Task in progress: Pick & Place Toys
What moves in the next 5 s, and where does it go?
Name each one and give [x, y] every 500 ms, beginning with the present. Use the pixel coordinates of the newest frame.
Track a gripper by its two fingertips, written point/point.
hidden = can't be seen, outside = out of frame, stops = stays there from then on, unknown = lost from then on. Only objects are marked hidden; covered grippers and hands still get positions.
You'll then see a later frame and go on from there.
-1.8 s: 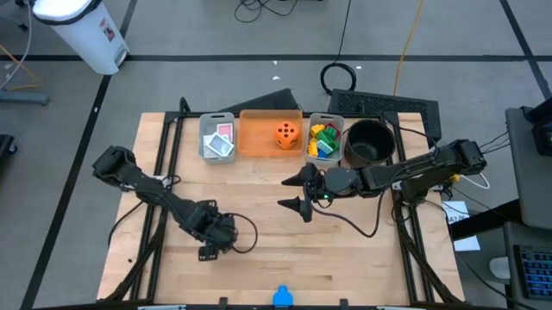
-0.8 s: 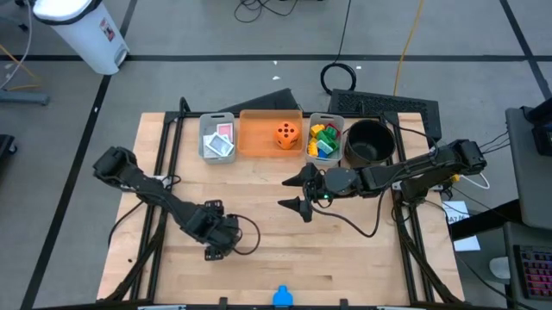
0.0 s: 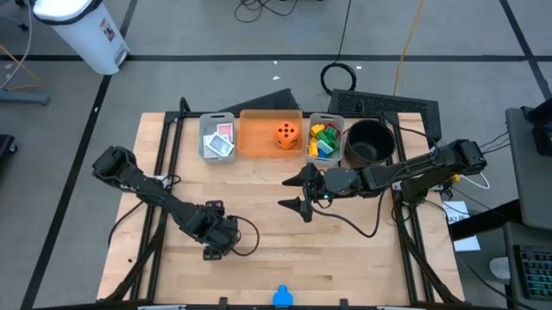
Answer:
purple die: hidden hidden hidden [242, 154] [247, 143] [253, 132] stops
robot's left gripper: [218, 219]/[218, 243] [218, 221]/[218, 243] [218, 211]/[221, 231] [236, 163]/[241, 184] [246, 118]/[252, 136] [256, 114]/[259, 132] [258, 114]/[261, 131] [257, 119]/[262, 135] [254, 113]/[260, 132] [256, 120]/[262, 137] [256, 118]/[262, 136]
robot's right gripper: [278, 202]/[282, 184] [278, 202]/[282, 184] [278, 200]/[282, 182] [279, 201]/[283, 183] [277, 187]/[283, 173] [276, 170]/[284, 159] [278, 172]/[286, 159] stops

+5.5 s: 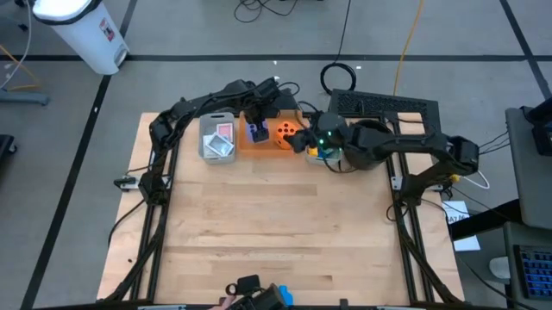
robot's left gripper: [257, 118]/[262, 136] [259, 119]/[263, 138] [262, 118]/[268, 136] [266, 118]/[271, 136] [265, 117]/[269, 136] [268, 115]/[273, 134] [267, 113]/[271, 133] [253, 106]/[260, 126] [244, 93]/[257, 111] [228, 92]/[237, 110] [221, 141]/[221, 152]
robot's right gripper: [283, 138]/[295, 133] [279, 125]/[286, 125] [274, 126]/[277, 127] [274, 123]/[274, 123] [273, 126]/[273, 126] [271, 124]/[271, 124] [273, 128]/[273, 128] [271, 124]/[271, 124] [287, 110]/[287, 110] [305, 110]/[305, 110] [291, 158]/[291, 157]

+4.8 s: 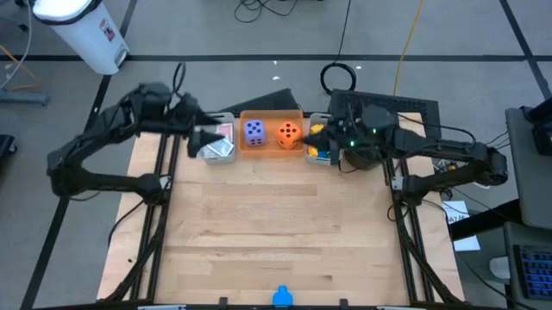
blue toy block: [282, 296] [282, 296] [282, 296] [282, 296] [282, 296] [282, 296] [282, 296] [281, 295] [278, 293] [272, 290] [268, 288]
robot's left gripper: [223, 121]/[226, 134] [230, 164]/[228, 174] [238, 190]/[234, 200] [245, 219]/[240, 230] [246, 222]/[242, 233] stops
robot's right gripper: [301, 138]/[301, 138] [271, 185]/[271, 182] [284, 219]/[269, 207] [280, 285]/[274, 260] outside/[269, 288] outside/[271, 298] [287, 305]/[280, 286] [289, 308]/[281, 289] [291, 302]/[285, 283] [278, 288]/[276, 268] [267, 292]/[263, 272]

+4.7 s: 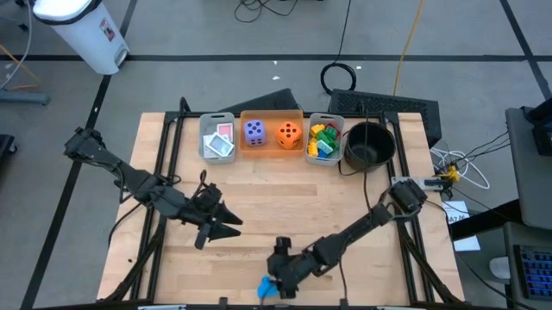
blue toy block: [267, 288] [268, 288] [268, 288] [258, 275] [256, 270] stops
robot's left gripper: [244, 224]/[241, 234] [243, 224]/[241, 234] [243, 222]/[242, 232] [243, 223]/[242, 232] [231, 241]/[230, 251] [241, 271]/[239, 285] [250, 270]/[242, 284] [257, 261]/[249, 273] [256, 261]/[248, 273] [257, 258]/[251, 271] [260, 249]/[248, 270]
robot's right gripper: [269, 282]/[268, 262] [268, 294]/[264, 274] [270, 296]/[266, 276] [265, 274]/[265, 255] [257, 259]/[259, 241] [282, 247]/[284, 227] [300, 259]/[304, 239] [311, 270]/[315, 251] [312, 271]/[315, 251] [310, 268]/[314, 248] [309, 266]/[313, 247]

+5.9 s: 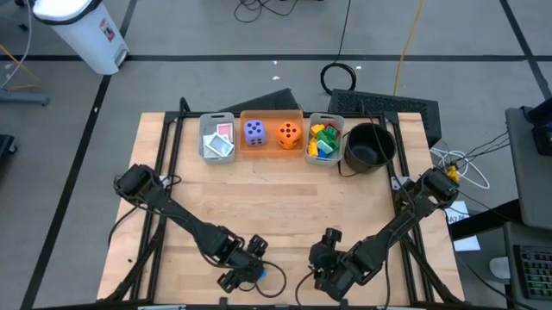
blue toy block: [255, 271] [256, 271] [257, 271] [260, 270] [266, 269] stops
robot's left gripper: [261, 262]/[248, 280] [260, 263]/[248, 278] [261, 261]/[250, 275] [259, 263]/[254, 272] [260, 263]/[256, 272] [259, 272]/[259, 272] [243, 273]/[239, 283] [243, 283]/[241, 296] [254, 275]/[256, 282] [258, 263]/[262, 270] [264, 266]/[268, 272]

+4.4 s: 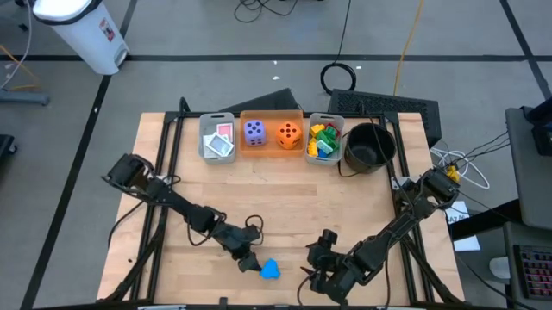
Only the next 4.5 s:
blue toy block: [270, 270] [270, 270] [270, 270] [273, 262] [275, 255] [278, 248] [276, 243] [276, 241] stops
robot's left gripper: [257, 265]/[261, 272] [262, 265]/[266, 271] [268, 271]/[272, 277] [270, 272]/[271, 273] [275, 270]/[275, 270] [277, 252]/[276, 252] [274, 248]/[273, 248] [271, 250]/[271, 250] [273, 246]/[273, 246] [274, 244]/[274, 244]
robot's right gripper: [301, 267]/[307, 248] [299, 266]/[304, 247] [299, 266]/[304, 247] [298, 266]/[304, 247] [290, 272]/[295, 252] [274, 256]/[278, 237] [268, 243]/[273, 227] [275, 240]/[277, 229] [281, 235]/[280, 228] [280, 235]/[280, 226]

